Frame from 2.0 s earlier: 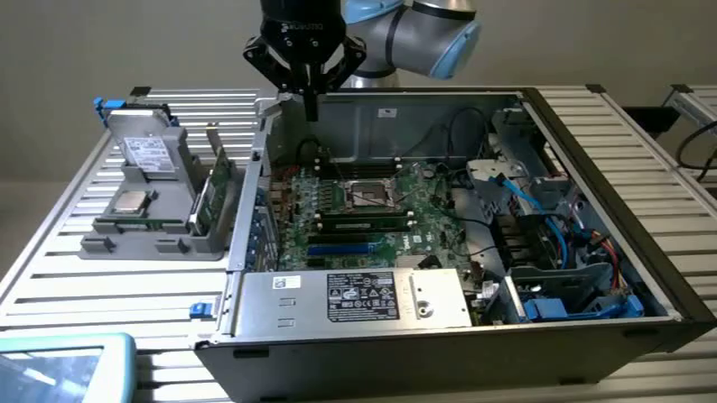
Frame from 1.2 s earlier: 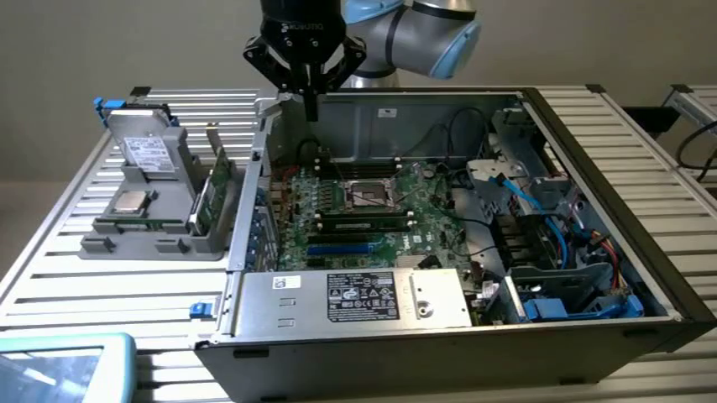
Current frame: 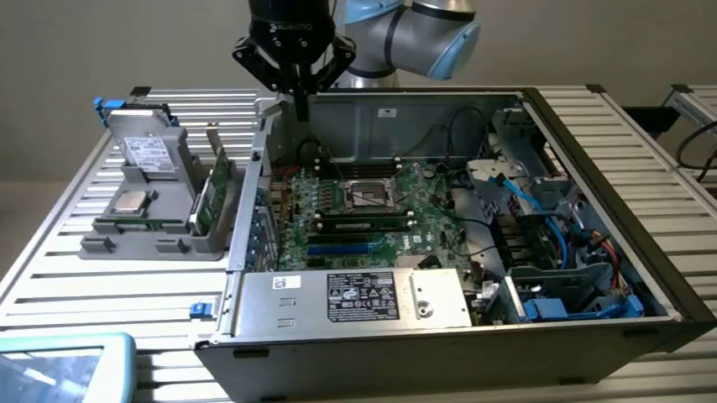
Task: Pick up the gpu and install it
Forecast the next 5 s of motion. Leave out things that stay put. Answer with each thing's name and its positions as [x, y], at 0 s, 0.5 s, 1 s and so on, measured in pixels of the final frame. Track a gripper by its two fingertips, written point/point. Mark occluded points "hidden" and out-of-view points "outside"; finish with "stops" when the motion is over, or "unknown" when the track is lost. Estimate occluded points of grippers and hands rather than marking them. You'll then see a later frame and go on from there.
gripper: [298, 117]/[297, 117] [285, 117]/[285, 117] [269, 117]/[269, 117] [250, 118]/[250, 118] [233, 118]/[233, 118] [218, 119]/[217, 119] [203, 121]/[203, 121] [194, 124]/[194, 124] [187, 127]/[186, 127] [182, 128]/[181, 128] [183, 123]/[182, 123]

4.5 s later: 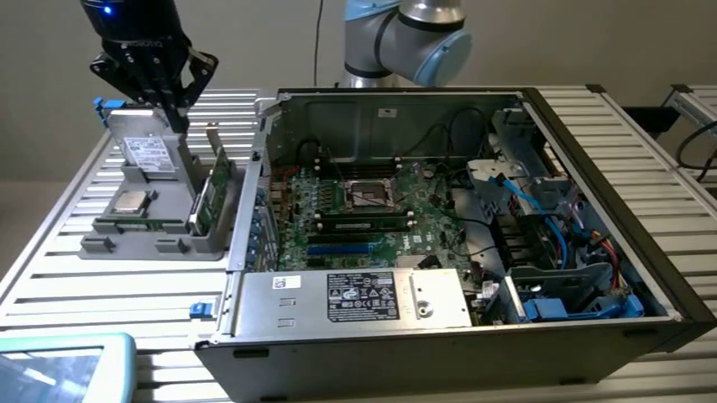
gripper: [182, 128]/[181, 128] [183, 123]/[182, 123] [184, 119]/[184, 119] [184, 119]/[184, 119] [190, 119]/[179, 119] [195, 119]/[169, 118] [186, 125]/[155, 124] [186, 131]/[156, 130] [189, 135]/[159, 134] [190, 140]/[161, 139] [192, 147]/[162, 146]

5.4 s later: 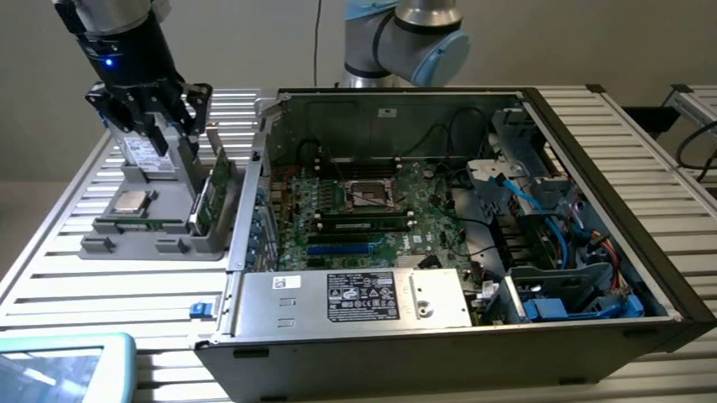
gripper: [193, 151]/[164, 151] [195, 156]/[167, 156] [198, 158]/[170, 157] [200, 162]/[173, 161] [202, 167]/[175, 166] [207, 171]/[175, 170] [209, 176]/[178, 175] [211, 181]/[180, 180] [212, 185]/[181, 184] stops

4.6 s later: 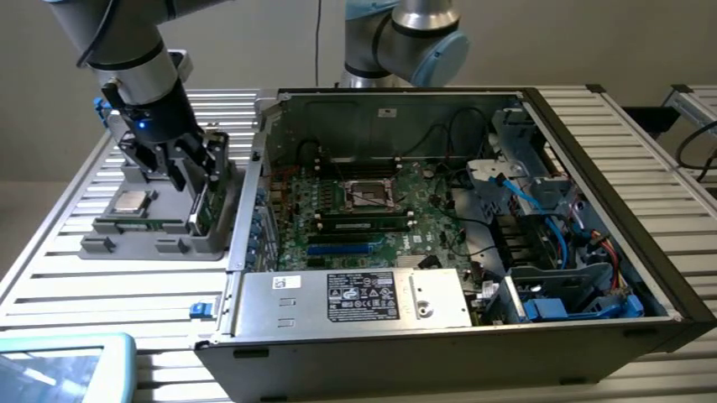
gripper: [213, 187]/[183, 186] [215, 190]/[185, 189] [217, 192]/[187, 192] [218, 192]/[189, 191] [219, 193]/[190, 192] [219, 194]/[190, 193] [220, 195]/[191, 194] [219, 196]/[195, 195] [218, 196]/[198, 196] stops

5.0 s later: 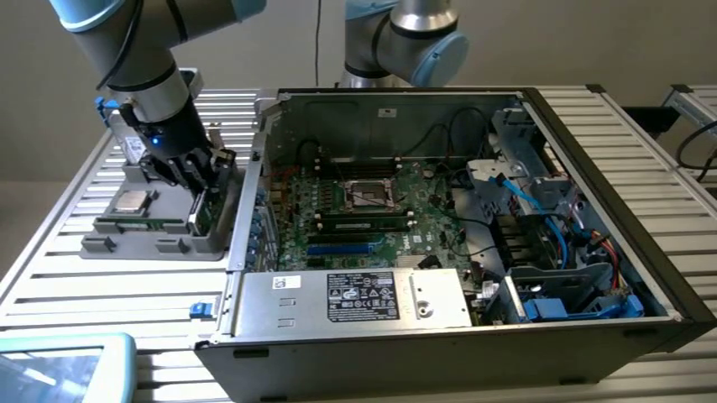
green graphics card: [212, 190] [209, 185] [205, 178] [200, 167] [195, 156] [190, 144] [185, 133] [183, 121] [182, 109] [180, 97] [184, 90]
gripper: [214, 198]/[203, 198] [212, 193]/[201, 193] [207, 184]/[196, 184] [203, 173]/[191, 173] [197, 161]/[185, 161] [192, 149]/[179, 149] [187, 136]/[174, 135] [181, 122]/[167, 122] [180, 109]/[166, 109] [183, 96]/[168, 95] [183, 88]/[168, 88]

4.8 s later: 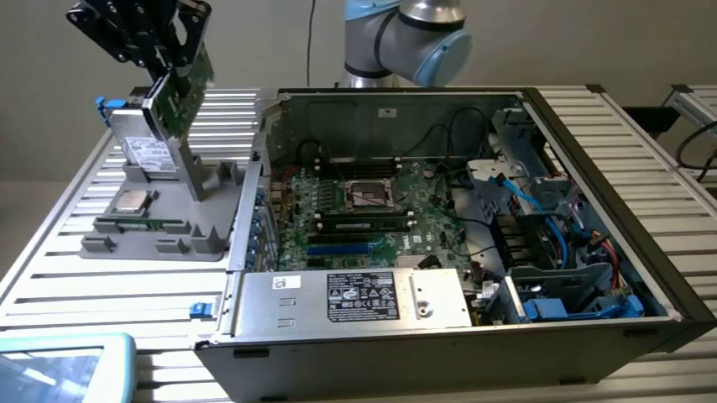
green graphics card: [179, 90] [190, 90] [202, 90] [213, 90] [229, 90] [248, 90] [267, 91] [286, 91] [306, 90] [326, 90] [346, 90]
gripper: [183, 90]/[168, 90] [184, 86]/[169, 85] [196, 83]/[180, 82] [217, 83]/[201, 82] [237, 83]/[221, 82] [257, 83]/[242, 82] [277, 83]/[261, 82] [296, 83]/[281, 82] [315, 83]/[300, 82] [334, 83]/[319, 82] [354, 83]/[339, 82]

